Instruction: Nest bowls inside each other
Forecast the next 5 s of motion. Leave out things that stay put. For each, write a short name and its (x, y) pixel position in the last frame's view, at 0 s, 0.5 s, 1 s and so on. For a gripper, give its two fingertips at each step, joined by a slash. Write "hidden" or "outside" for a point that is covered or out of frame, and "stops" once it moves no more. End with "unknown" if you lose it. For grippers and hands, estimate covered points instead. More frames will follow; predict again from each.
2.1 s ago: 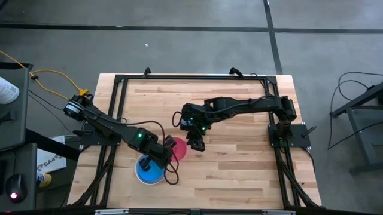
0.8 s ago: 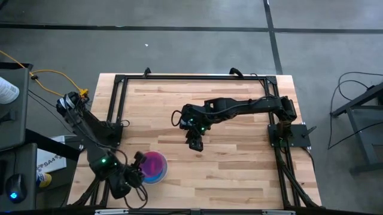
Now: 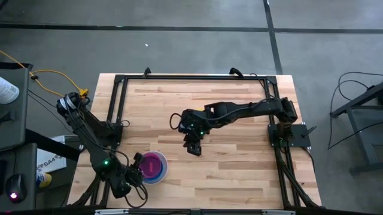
robot's left gripper: (144, 177)/(144, 177) (143, 177)/(143, 177) (144, 178)/(143, 179) (145, 181)/(144, 182) (148, 178)/(147, 179) (149, 157)/(149, 159) (157, 146)/(157, 148) (162, 136)/(162, 137) stops
robot's right gripper: (184, 146)/(185, 141) (183, 148)/(183, 143) (182, 150)/(183, 145) (182, 149)/(183, 144) (183, 143)/(185, 138) (190, 128)/(193, 124) (200, 115)/(203, 112) (206, 108)/(209, 105) (208, 113)/(211, 110) stops

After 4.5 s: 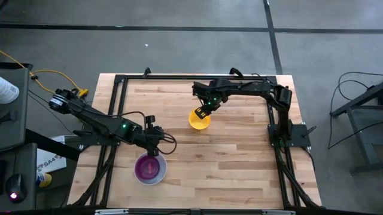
yellow bowl: (200, 119) (199, 119) (198, 119) (197, 120) (195, 120) (194, 120) (193, 121) (193, 122) (194, 125) (193, 125) (191, 133)
robot's left gripper: (164, 134)/(164, 135) (164, 134)/(164, 135) (164, 134)/(164, 136) (164, 134)/(164, 136) (164, 134)/(164, 136) (164, 134)/(164, 136) (164, 134)/(164, 136) (164, 134)/(164, 136) (164, 134)/(164, 136) (166, 142)/(165, 144) (166, 143)/(166, 145)
robot's right gripper: (207, 114)/(210, 111) (207, 113)/(210, 111) (207, 118)/(211, 117) (206, 118)/(209, 117) (205, 119)/(207, 118) (202, 118)/(205, 117) (201, 120)/(204, 119) (202, 120)/(203, 119) (202, 120)/(202, 120) (200, 120)/(200, 120) (192, 118)/(192, 118)

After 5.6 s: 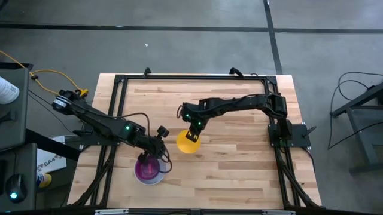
yellow bowl: (189, 142) (186, 145) (186, 148) (186, 149) (186, 150) (186, 150) (186, 150) (186, 150) (187, 149) stops
robot's left gripper: (166, 149)/(165, 150) (171, 154)/(169, 155) (173, 153)/(172, 154) (174, 152)/(173, 153) (174, 151)/(173, 152) (175, 150)/(172, 154) (176, 152)/(173, 155) (175, 153)/(171, 156) (176, 154)/(171, 157) (179, 151)/(175, 155) (181, 152)/(176, 155)
robot's right gripper: (192, 132)/(192, 132) (191, 135)/(191, 135) (189, 140)/(189, 140) (189, 141)/(189, 141) (189, 141)/(189, 141) (189, 141)/(189, 141) (189, 141)/(189, 141) (189, 141)/(189, 141) (191, 141)/(191, 141) (194, 139)/(194, 139) (194, 140)/(194, 140)

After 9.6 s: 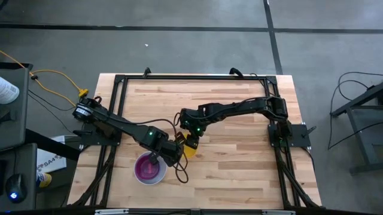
yellow bowl: (186, 146) (186, 146) (184, 146) (183, 147) (181, 149) (179, 150) (175, 156) (170, 158) (163, 157) (149, 160) (143, 163)
robot's left gripper: (175, 150)/(175, 150) (175, 150)/(175, 150) (174, 152)/(174, 152) (174, 153)/(174, 153) (174, 153)/(174, 153) (171, 156)/(171, 156) (166, 161)/(166, 161) (160, 164)/(160, 164) (154, 166)/(154, 166) (141, 171)/(141, 171) (136, 181)/(136, 181)
robot's right gripper: (189, 144)/(190, 141) (191, 144)/(192, 141) (188, 142)/(189, 138) (188, 141)/(189, 137) (190, 139)/(191, 135) (190, 137)/(192, 132) (188, 133)/(190, 129) (186, 127)/(188, 122) (185, 126)/(187, 122) (184, 126)/(186, 122) (182, 128)/(185, 124)

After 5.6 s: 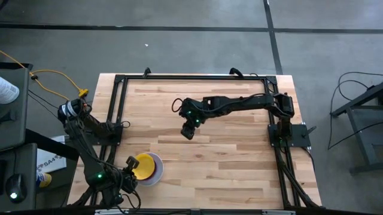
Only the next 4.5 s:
robot's left gripper: (136, 178)/(136, 178) (137, 178)/(137, 179) (143, 179)/(141, 183) (143, 176)/(141, 179) (145, 161)/(144, 164) (150, 141)/(149, 144) (155, 129)/(154, 132) (156, 127)/(156, 130) stops
robot's right gripper: (182, 131)/(184, 126) (180, 130)/(183, 126) (180, 131)/(183, 127) (180, 130)/(182, 125) (178, 120)/(181, 116) (177, 109)/(179, 105) (187, 104)/(188, 100) (192, 106)/(193, 101) (192, 108)/(192, 103) (189, 104)/(188, 99)

